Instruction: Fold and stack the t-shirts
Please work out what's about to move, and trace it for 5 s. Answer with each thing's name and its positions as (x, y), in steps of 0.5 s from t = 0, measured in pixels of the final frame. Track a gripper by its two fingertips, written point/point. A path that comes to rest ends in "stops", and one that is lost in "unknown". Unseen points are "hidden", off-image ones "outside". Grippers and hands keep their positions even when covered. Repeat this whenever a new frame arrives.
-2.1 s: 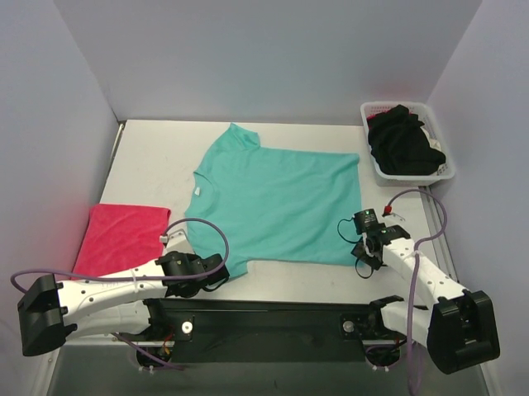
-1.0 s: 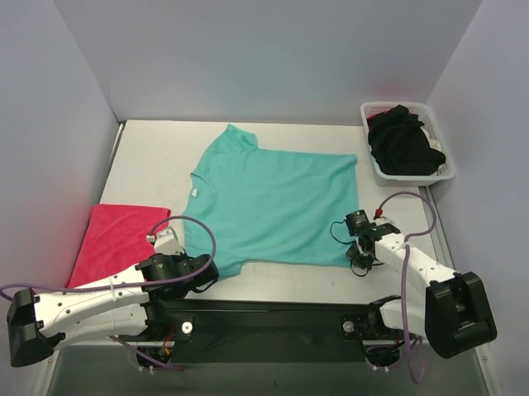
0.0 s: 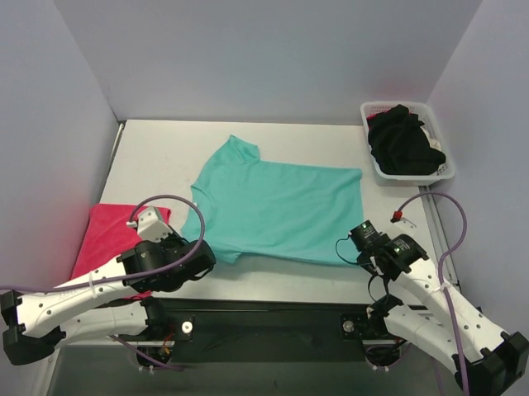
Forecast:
left gripper: (212, 264)/(210, 261) (210, 236)/(208, 232) (213, 222)/(210, 219) (217, 214)/(215, 212) (220, 211)/(216, 209) (223, 209)/(217, 207) (230, 210)/(219, 209) (243, 215)/(230, 217) (242, 218)/(232, 220) (244, 216)/(236, 218) (248, 202)/(234, 205)
right gripper: (359, 262)/(362, 266) (360, 244)/(363, 246) (360, 233)/(364, 236) (360, 226)/(364, 228) (359, 218)/(367, 222) (357, 210)/(371, 216) (342, 214)/(358, 220) (342, 217)/(360, 223) stops

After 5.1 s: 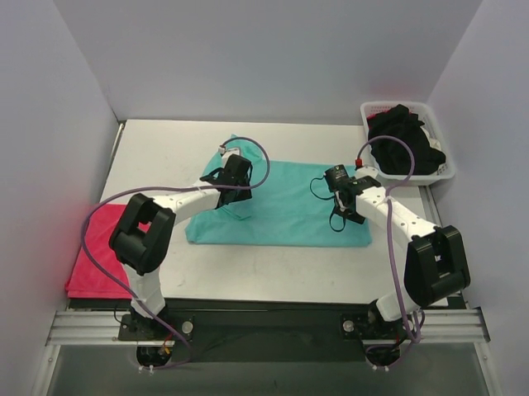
teal t-shirt: (275, 201) (275, 201) (275, 201) (279, 199) (283, 195) (285, 194) (285, 194) (279, 196) (273, 199) stops
left gripper: (248, 200)/(234, 203) (232, 205)/(219, 208) (234, 216)/(223, 219) (237, 212)/(229, 213) (242, 203)/(235, 205) (241, 202)/(231, 205) (224, 214)/(212, 218) (208, 226)/(196, 233) (203, 234)/(190, 242) (202, 238)/(188, 247) (201, 240)/(186, 250)
right gripper: (344, 217)/(361, 223) (331, 218)/(351, 224) (331, 218)/(350, 224) (331, 218)/(350, 224) (331, 218)/(350, 224) (328, 215)/(349, 221) (295, 206)/(317, 208) (261, 198)/(282, 195) (240, 208)/(259, 203) (234, 215)/(251, 210) (242, 206)/(259, 201)

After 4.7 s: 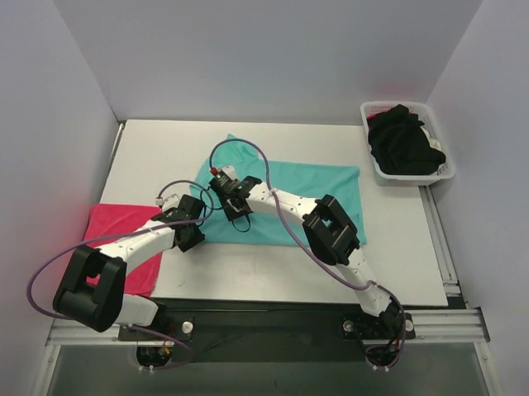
teal t-shirt: (270, 200) (270, 200) (270, 200) (270, 200) (267, 204) (266, 216) (269, 224) (269, 224) (268, 224) stops
left gripper: (202, 240)/(187, 250) (201, 239)/(185, 250) (207, 226)/(190, 236) (210, 221)/(193, 231) (208, 228)/(191, 237) (200, 239)/(184, 249) (204, 218)/(187, 227) (222, 169)/(207, 175) (223, 168)/(210, 173) (214, 170)/(202, 175) (211, 171)/(196, 177)
right gripper: (231, 219)/(247, 213) (252, 195)/(269, 190) (298, 209)/(320, 208) (322, 226)/(346, 229) (327, 239)/(349, 243) (330, 252)/(350, 258) (333, 245)/(354, 253) (326, 213)/(350, 221) (318, 210)/(342, 216) (306, 201)/(328, 205) (272, 179)/(291, 182)

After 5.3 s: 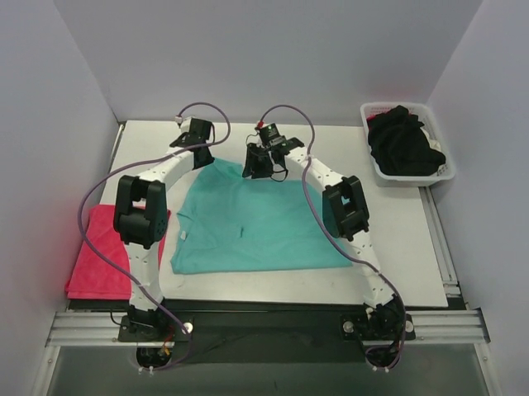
left gripper: (212, 162)/(197, 168) (211, 165)/(197, 172) (210, 170)/(197, 177) (210, 168)/(196, 175) (214, 154)/(197, 162) (223, 145)/(206, 151) (229, 150)/(214, 154) (228, 151)/(218, 154) (226, 152)/(219, 154) (225, 151)/(220, 152) (224, 146)/(221, 147)
right gripper: (245, 176)/(258, 177) (234, 174)/(246, 177) (236, 168)/(245, 171) (243, 162)/(253, 167) (246, 163)/(258, 167) (251, 168)/(268, 170) (261, 183)/(280, 184) (271, 181)/(291, 183) (298, 177)/(318, 180) (332, 174)/(352, 178) (342, 179)/(356, 182)

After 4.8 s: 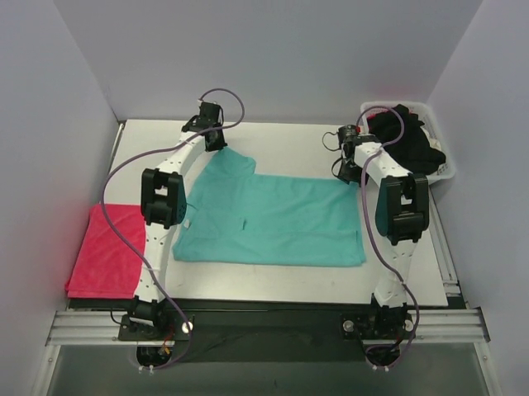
teal t-shirt: (266, 216) (265, 213) (264, 213) (264, 213) (262, 211) (259, 209) (258, 208) (258, 208) (258, 208) (259, 207) (262, 204)
left gripper: (224, 148)/(221, 148) (224, 142)/(221, 142) (224, 141)/(221, 142) (221, 140)/(218, 141) (216, 140)/(213, 141) (213, 139)/(210, 140) (212, 139)/(208, 139) stops
right gripper: (341, 179)/(357, 183) (343, 178)/(352, 181) (341, 173)/(352, 177) (344, 178)/(352, 181) (341, 173)/(350, 176) (336, 169)/(347, 172) (333, 166)/(347, 170) (333, 170)/(347, 174) (338, 175)/(346, 178) (343, 172)/(346, 174) (346, 167)/(349, 169)

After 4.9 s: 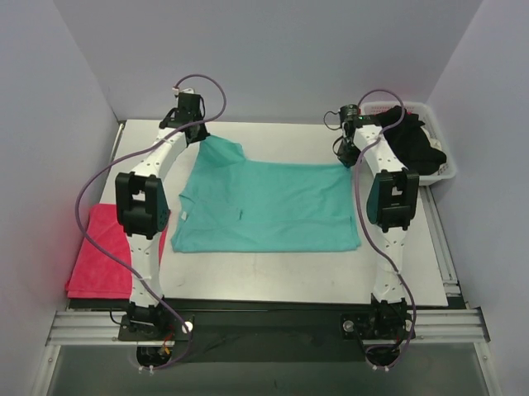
teal t-shirt: (262, 203) (264, 208) (266, 212) (267, 216) (267, 219) (265, 220) stops
left gripper: (208, 136)/(205, 137) (203, 149)/(200, 151) (199, 164)/(196, 166) (197, 181)/(194, 183) (196, 197)/(193, 199) (197, 211)/(188, 218) (214, 197)/(201, 204) (222, 200)/(209, 206) (225, 208)/(213, 213) (226, 224)/(212, 230) (227, 224)/(211, 230)
right gripper: (345, 166)/(349, 167) (349, 179)/(352, 180) (351, 192)/(355, 193) (351, 203)/(354, 205) (351, 213)/(356, 215) (350, 207)/(367, 211) (326, 198)/(346, 202) (323, 199)/(344, 203) stops

